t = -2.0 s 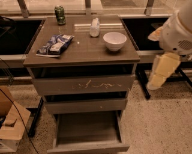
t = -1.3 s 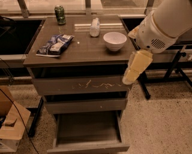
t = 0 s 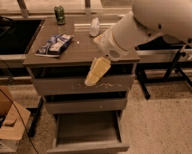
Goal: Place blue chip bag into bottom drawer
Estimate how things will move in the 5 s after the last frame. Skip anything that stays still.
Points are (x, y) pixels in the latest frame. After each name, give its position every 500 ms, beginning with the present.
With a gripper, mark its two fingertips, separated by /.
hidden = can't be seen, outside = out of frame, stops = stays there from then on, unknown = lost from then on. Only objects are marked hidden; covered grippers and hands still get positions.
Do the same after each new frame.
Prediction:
blue chip bag: (56, 46) (56, 46) (56, 46) (56, 46) (56, 46) (56, 46) (56, 46) (56, 46) (55, 45) (53, 45) (51, 45)
robot gripper: (88, 84)/(95, 41) (70, 79)/(76, 39) (52, 75)/(57, 38) (49, 71)/(54, 37) (46, 67)/(51, 37) (45, 66)/(51, 35) (47, 59)/(56, 29) (48, 57)/(59, 29) (49, 56)/(60, 30) (49, 55)/(57, 35) (49, 53)/(55, 39)

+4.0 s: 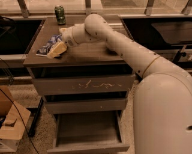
blue chip bag: (55, 45) (53, 45) (51, 45) (49, 45) (47, 42) (47, 42) (46, 42) (48, 45) (45, 46) (43, 47) (51, 58)
robot gripper: (49, 56)/(60, 30) (49, 55)/(57, 35) (49, 53)/(55, 39) (48, 51)/(51, 43) (48, 48)/(49, 45) (48, 47)/(49, 44) (48, 47)/(49, 44) (50, 50)/(51, 46) (48, 50)/(49, 47) (48, 50)/(48, 45) (58, 63)/(57, 57)

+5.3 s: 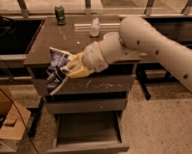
blue chip bag: (59, 70) (74, 83) (80, 92) (80, 98) (80, 105) (80, 108) (80, 112) (81, 115) (83, 117) (83, 121) (82, 122)
robot gripper: (67, 75)/(65, 70) (80, 88)/(79, 84) (85, 97)/(84, 93) (85, 104)/(85, 99) (85, 110)/(85, 106) (85, 113)/(85, 109) (85, 115)/(84, 112) (84, 119)/(85, 116) (85, 120)/(86, 117) (86, 123)/(86, 121) (85, 125)/(86, 122)

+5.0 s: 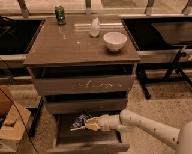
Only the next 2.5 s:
blue chip bag: (82, 122) (84, 126) (85, 129) (86, 130) (87, 131) (88, 131)
robot gripper: (85, 125)/(86, 122) (86, 129)/(87, 126) (87, 131)/(88, 128) (88, 132)/(89, 129) (89, 133)/(89, 130) (86, 137)/(92, 128)

